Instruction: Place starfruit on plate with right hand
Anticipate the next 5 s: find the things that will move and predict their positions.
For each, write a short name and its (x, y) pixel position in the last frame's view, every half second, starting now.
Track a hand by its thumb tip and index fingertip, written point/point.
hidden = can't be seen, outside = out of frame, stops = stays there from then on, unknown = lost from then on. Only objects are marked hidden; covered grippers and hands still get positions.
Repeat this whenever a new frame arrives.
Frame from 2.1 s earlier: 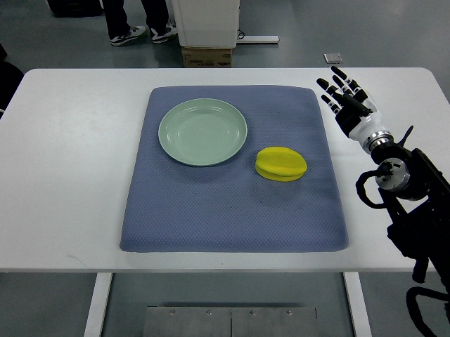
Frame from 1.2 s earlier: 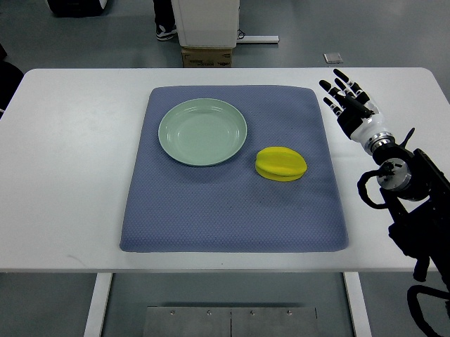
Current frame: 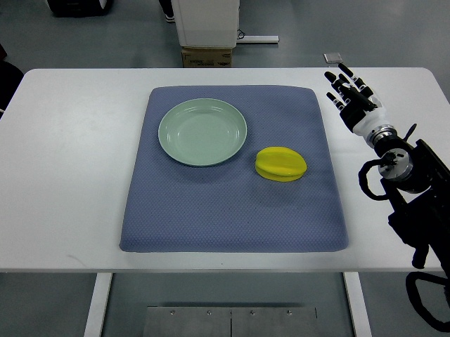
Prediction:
yellow starfruit: (281, 164) (281, 164) (281, 164) (281, 164) (281, 164) (281, 164) (281, 164) (281, 163) (282, 163) (283, 161) (282, 151)
right robot hand: (325, 73)/(339, 65) (315, 71)/(329, 58) (302, 73)/(314, 53) (271, 98)/(280, 62) (253, 135)/(251, 93) (259, 155)/(251, 114) (264, 174)/(251, 136) (268, 178)/(255, 142) (271, 179)/(260, 144) (273, 176)/(265, 145) (271, 164)/(264, 135)

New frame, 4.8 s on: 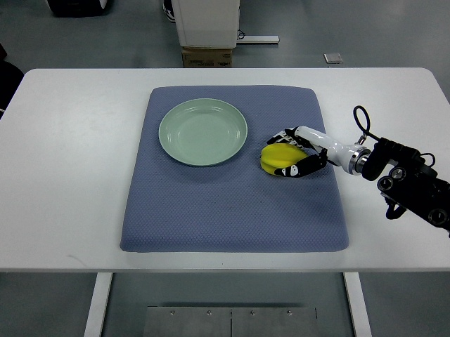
yellow starfruit: (285, 159) (277, 139) (260, 122) (242, 123) (224, 124) (218, 125) (224, 129) (223, 135) (222, 136) stops
right robot hand: (275, 172)/(267, 143) (266, 151)/(259, 122) (249, 135)/(243, 104) (231, 136)/(225, 105) (213, 137)/(207, 106) (206, 136)/(202, 107) (211, 139)/(209, 111) (209, 144)/(208, 118) (207, 144)/(206, 119) (210, 143)/(206, 116) (210, 134)/(208, 102)

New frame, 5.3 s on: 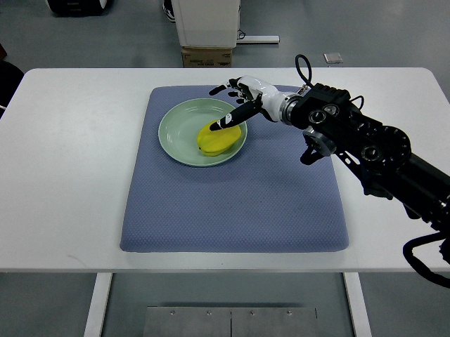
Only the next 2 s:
right robot hand: (210, 128)/(210, 93) (237, 101)/(244, 73) (277, 77)/(291, 58) (315, 68)/(332, 56) (323, 86)/(342, 75)

